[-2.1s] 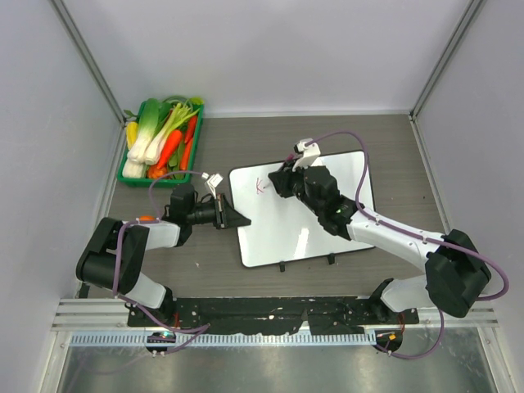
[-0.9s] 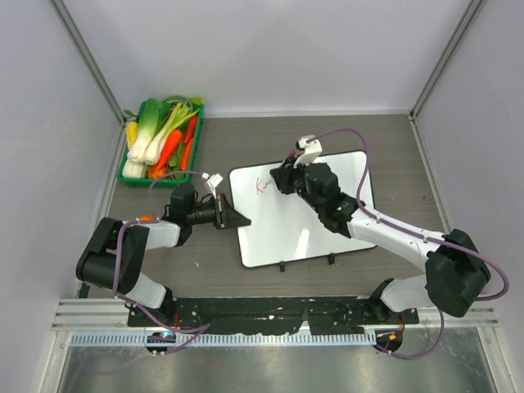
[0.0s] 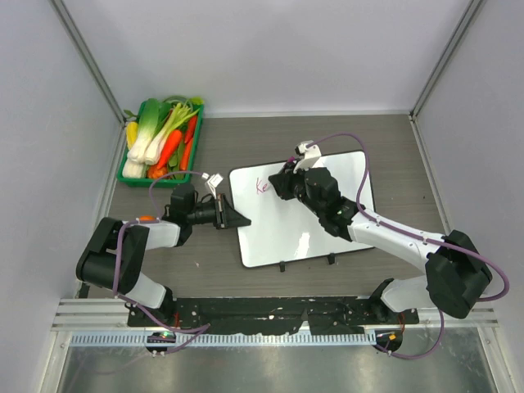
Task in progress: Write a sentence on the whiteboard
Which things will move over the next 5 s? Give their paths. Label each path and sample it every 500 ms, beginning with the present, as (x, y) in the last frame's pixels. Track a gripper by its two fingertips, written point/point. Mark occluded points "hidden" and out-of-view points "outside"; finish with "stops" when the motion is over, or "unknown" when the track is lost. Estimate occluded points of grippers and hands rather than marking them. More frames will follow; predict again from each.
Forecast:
white marker with magenta cap: (278, 174) (281, 174) (284, 170) (284, 172) (286, 171) (287, 169) (284, 170) (287, 174) (290, 173) (294, 169) (291, 168)
robot's right gripper: (273, 177)/(276, 176) (275, 176)/(279, 175) (277, 174)/(281, 173) (277, 175)/(281, 174) (281, 173)/(285, 172) (281, 171)/(284, 171) (278, 174)/(281, 174) (280, 178)/(284, 177) (283, 176)/(286, 175) (287, 172)/(291, 171) (285, 171)/(288, 170)

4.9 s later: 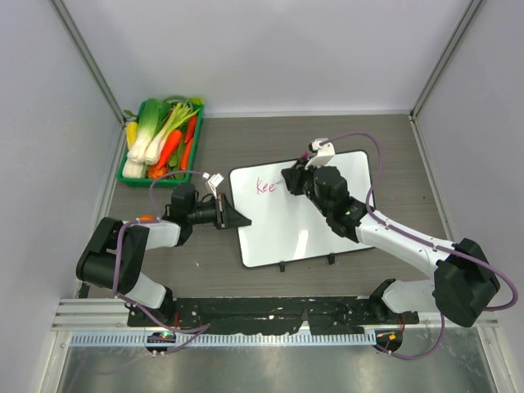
white marker with magenta cap: (292, 168) (291, 169) (292, 175) (292, 172) (292, 168) (291, 168) (293, 168) (294, 170) (294, 172) (299, 172) (319, 167)
robot's right gripper: (285, 171)/(288, 170) (285, 171)/(288, 171) (286, 178)/(289, 177) (285, 184)/(289, 184) (284, 169)/(288, 169) (285, 171)/(288, 170) (287, 169)/(291, 169) (289, 173)/(293, 173) (288, 175)/(291, 175) (290, 175)/(294, 174) (317, 164)/(320, 164)

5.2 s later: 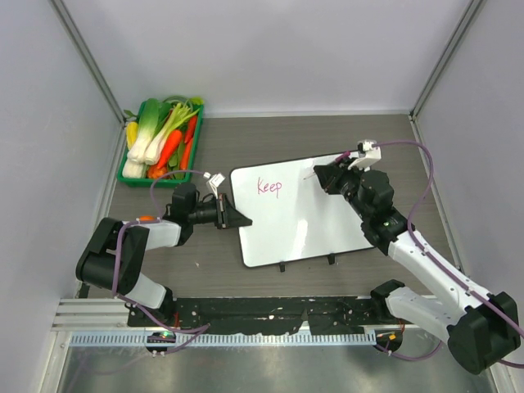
white marker with magenta cap: (327, 165) (321, 167) (308, 169) (308, 166) (311, 164) (312, 163) (313, 164) (315, 164) (315, 164) (314, 164) (311, 164)
robot's right gripper: (317, 167)/(320, 167) (309, 172)/(313, 172) (301, 173)/(305, 172) (300, 169)/(304, 168) (302, 166)/(306, 165) stops

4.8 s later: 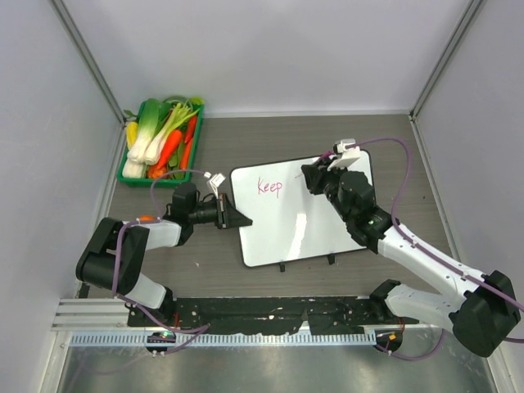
white marker with magenta cap: (313, 165) (308, 164) (307, 166) (308, 171) (309, 176) (309, 175) (308, 169) stops
robot's right gripper: (304, 167)/(308, 166) (301, 166)/(304, 165) (300, 167)/(304, 167) (301, 168)/(304, 168) (302, 177)/(306, 177) (302, 182)/(305, 182) (301, 169)/(305, 169) (302, 168)/(306, 168) (305, 167)/(309, 167) (308, 169)/(312, 169) (302, 171)/(306, 170)

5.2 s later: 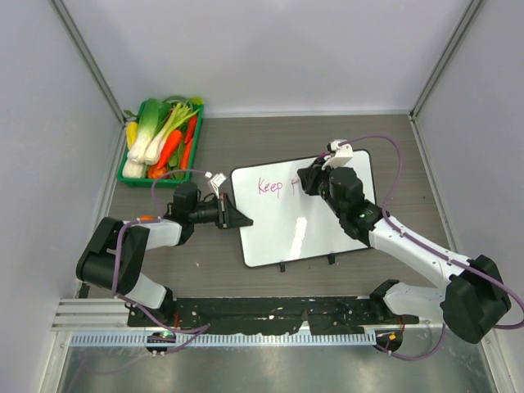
white marker with magenta cap: (309, 168) (317, 165) (318, 164) (318, 164) (319, 167) (320, 168) (321, 165) (322, 163) (322, 164) (323, 166) (323, 168)
robot's right gripper: (301, 171)/(305, 171) (316, 162)/(319, 163) (312, 165)/(315, 165) (311, 167)/(314, 167) (311, 170)/(314, 170) (312, 171)/(316, 171) (315, 168)/(318, 169) (315, 165)/(319, 165) (315, 167)/(319, 168) stops

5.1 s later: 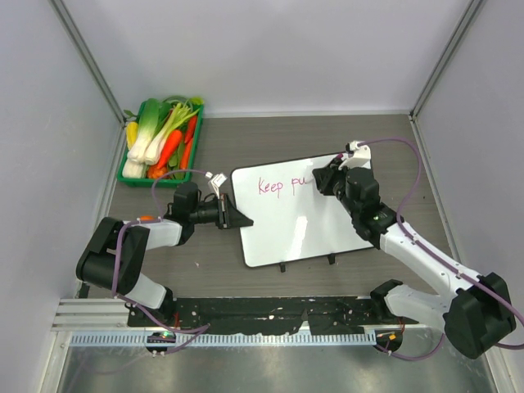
white marker with magenta cap: (323, 169) (327, 163) (326, 163) (325, 164) (325, 166) (324, 166) (325, 166) (330, 162) (330, 159) (330, 161) (330, 165)
robot's right gripper: (316, 171)/(320, 171) (320, 164)/(324, 165) (319, 165)/(323, 166) (317, 165)/(321, 166) (319, 168)/(322, 169) (318, 171)/(322, 171) (317, 169)/(320, 169) (324, 161)/(328, 162) (323, 160)/(326, 161) (322, 161)/(326, 161) (323, 167)/(327, 168)

